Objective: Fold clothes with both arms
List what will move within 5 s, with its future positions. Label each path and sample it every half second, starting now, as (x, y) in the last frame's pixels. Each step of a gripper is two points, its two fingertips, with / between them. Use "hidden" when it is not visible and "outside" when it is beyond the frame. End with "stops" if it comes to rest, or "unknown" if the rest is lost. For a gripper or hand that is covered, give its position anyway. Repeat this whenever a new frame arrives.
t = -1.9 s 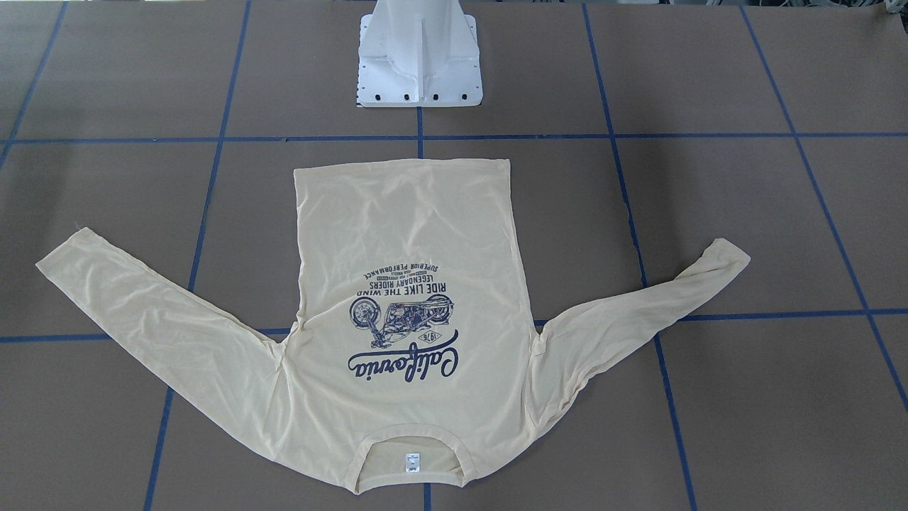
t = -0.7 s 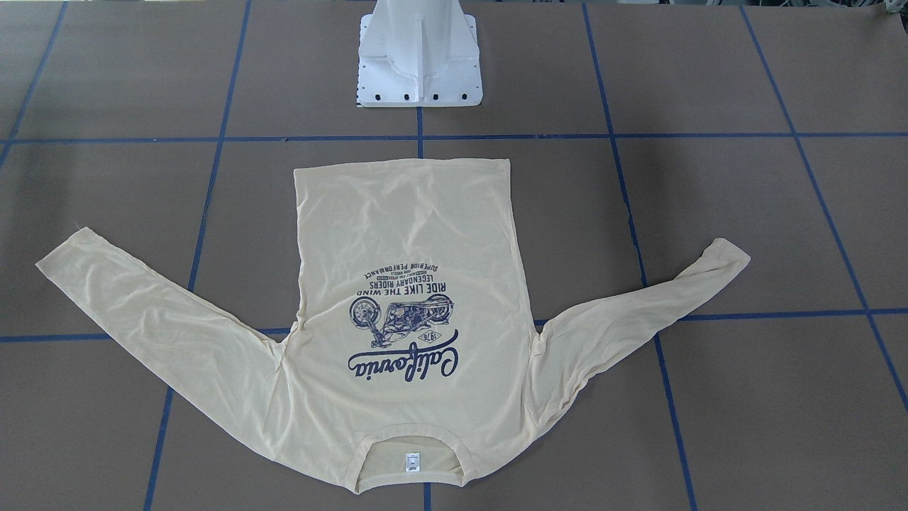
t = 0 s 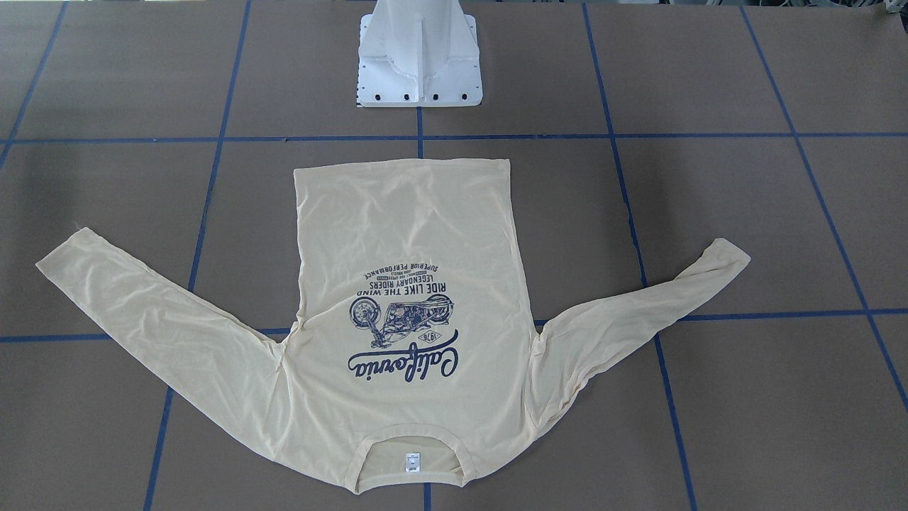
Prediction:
robot's right gripper: outside (24, 263)/outside (50, 254)/outside (61, 257)/(12, 270) (65, 261)/(21, 272) (66, 263)/(27, 272) (60, 267)/(38, 272) (54, 269)/(49, 270) (54, 272)/(54, 272) (67, 292)/(67, 292) (174, 319)/(174, 319)

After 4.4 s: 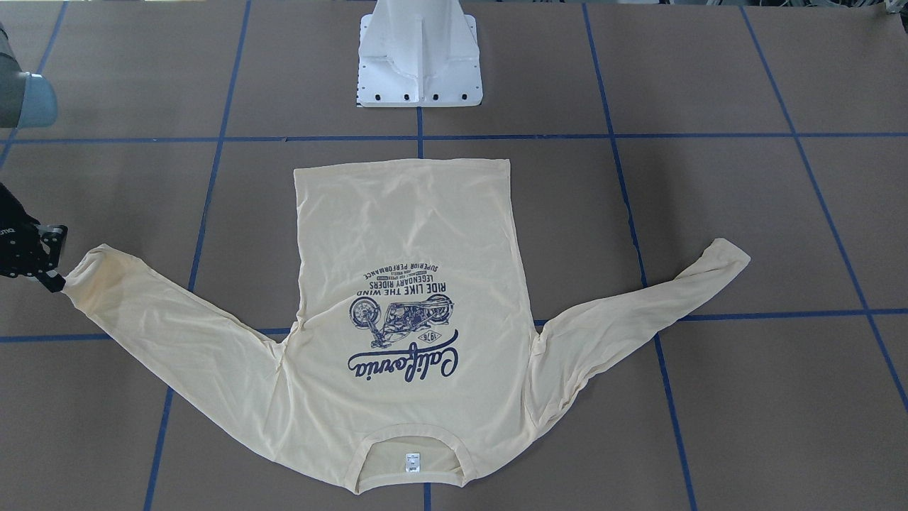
cream long-sleeve printed shirt: (394, 339) (405, 339) (415, 339) (424, 339) stops
robot's left gripper: outside outside outside outside outside outside outside outside/(880, 262) (853, 279)/(800, 264) (789, 268)/(745, 258) (768, 271)/(742, 266)
robot's right gripper: (61, 289)/(61, 289) (151, 315)/(151, 315) (316, 346)/(316, 346) (456, 350)/(456, 350) (518, 340)/(518, 340) (534, 331)/(527, 332) (558, 326)/(505, 332) (446, 319)/(380, 324) (263, 282)/(195, 294) (206, 252)/(137, 266) (203, 251)/(134, 265)

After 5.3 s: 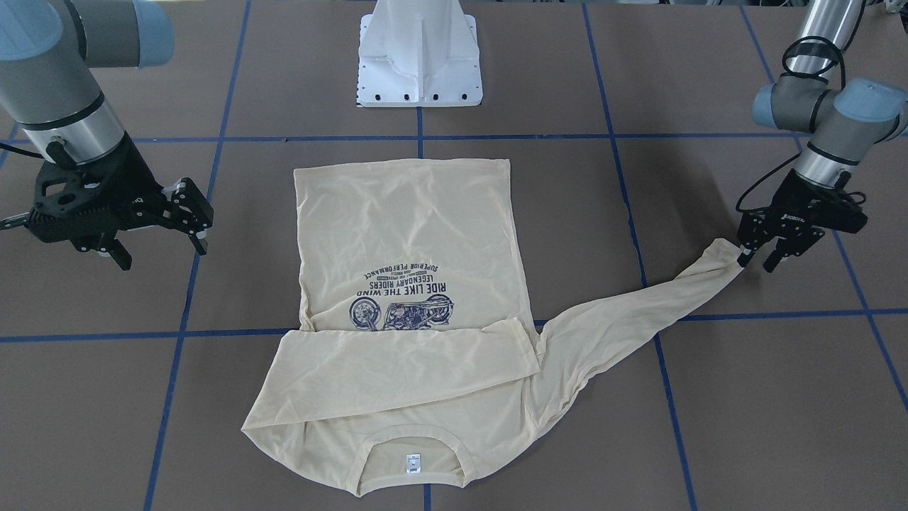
cream long-sleeve printed shirt: (428, 338) (428, 338) (428, 338) (428, 338) (427, 338) (425, 338) (421, 338) (416, 338) (413, 337) stops
robot's left gripper: (766, 271)/(741, 266) (754, 270)/(732, 265) (748, 267)/(730, 263) (742, 265)/(735, 264) (728, 265)/(728, 265) (662, 300)/(661, 300) (568, 318)/(567, 317) (466, 340)/(464, 340) (395, 339)/(394, 339) (348, 351)/(347, 351) (332, 352)/(318, 352)

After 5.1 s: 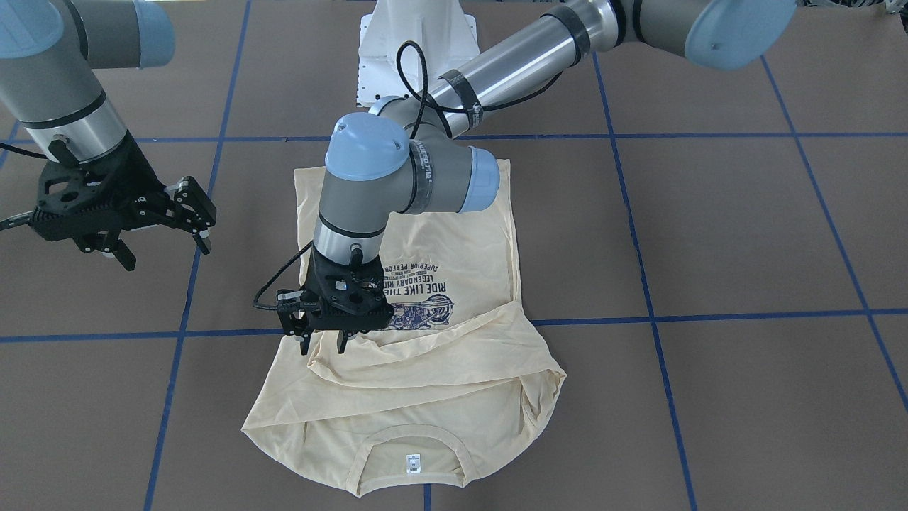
robot's left gripper: (335, 350)/(309, 350) (408, 319)/(350, 310) (524, 249)/(471, 233) (542, 201)/(496, 190) (521, 169)/(480, 162) (512, 163)/(480, 158) (508, 164)/(481, 160) (510, 168)/(485, 165) (513, 172)/(489, 169) (503, 170)/(492, 169) (496, 167)/(495, 167)
robot's right gripper: (207, 251)/(138, 266) (221, 241)/(154, 253) (288, 206)/(230, 211) (308, 156)/(256, 158) (313, 145)/(263, 148) stops

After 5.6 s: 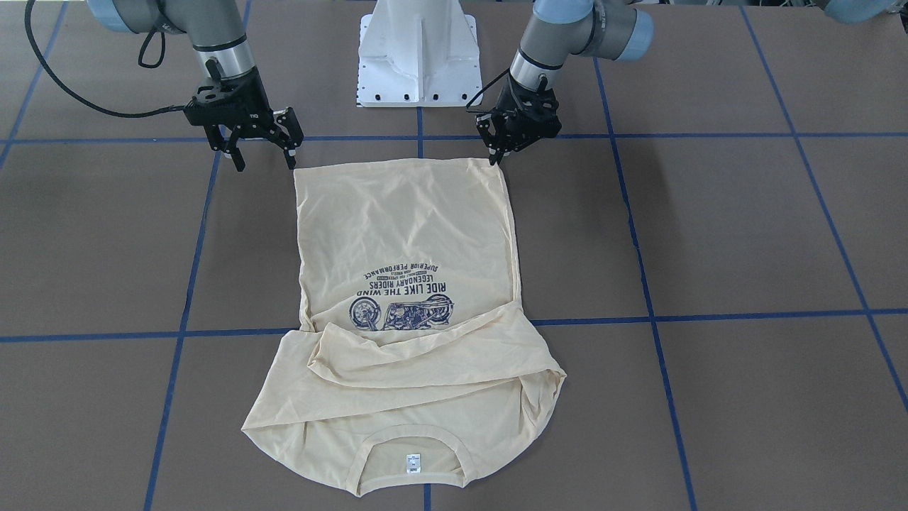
cream long-sleeve printed shirt: (407, 336) (407, 336) (407, 336) (407, 336) (407, 336) (407, 330) (406, 285) (405, 239) (403, 216) (402, 213) (402, 230)
robot's left gripper: (493, 165)/(493, 165) (493, 166)/(492, 166) (493, 166)/(492, 166) (493, 166)/(492, 166) (493, 166)/(492, 166) (493, 167)/(493, 166) (492, 162)/(491, 162) (489, 94)/(488, 94) (476, 28)/(475, 28) (501, 112)/(500, 112) (525, 181)/(524, 181)
robot's right gripper: (293, 168)/(246, 171) (287, 178)/(252, 179) (304, 175)/(272, 177) (307, 170)/(282, 171) (309, 169)/(288, 171) (303, 172)/(302, 172) (299, 174)/(299, 174) (299, 99)/(299, 99) (304, 4)/(304, 4) (317, 94)/(317, 94) (280, 171)/(280, 171)

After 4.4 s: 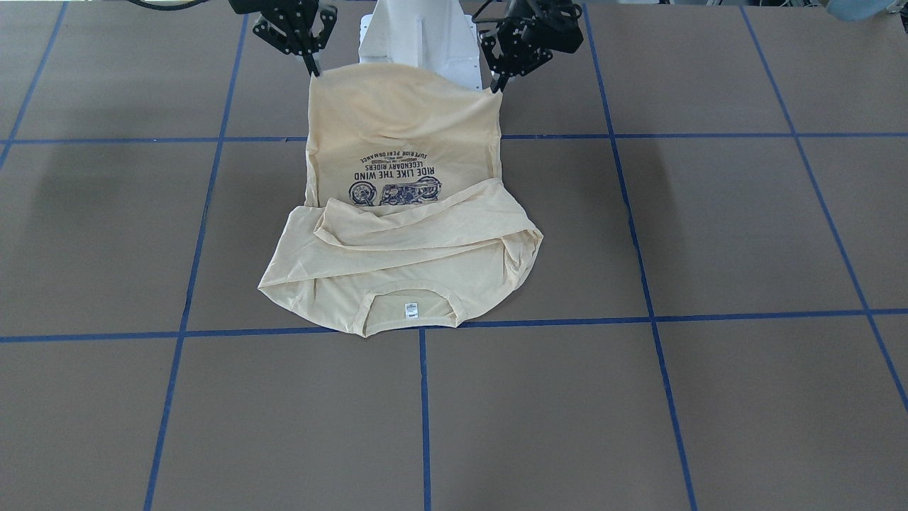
cream long-sleeve printed shirt: (402, 210) (402, 227) (402, 245) (402, 251) stops
robot's left gripper: (496, 97)/(496, 97) (524, 175)/(523, 175) (521, 213)/(520, 213) (508, 259)/(508, 259) (514, 276)/(513, 276) (529, 277)/(502, 277) (562, 231)/(512, 222) (525, 185)/(483, 178) (500, 164)/(468, 160) (506, 180)/(480, 176) (511, 187)/(485, 183)
robot's right gripper: (317, 78)/(317, 78) (284, 162)/(284, 162) (278, 227)/(278, 227) (275, 279)/(275, 279) (269, 301)/(268, 301) (295, 313)/(255, 307) (292, 290)/(233, 289) (284, 277)/(223, 278) stops

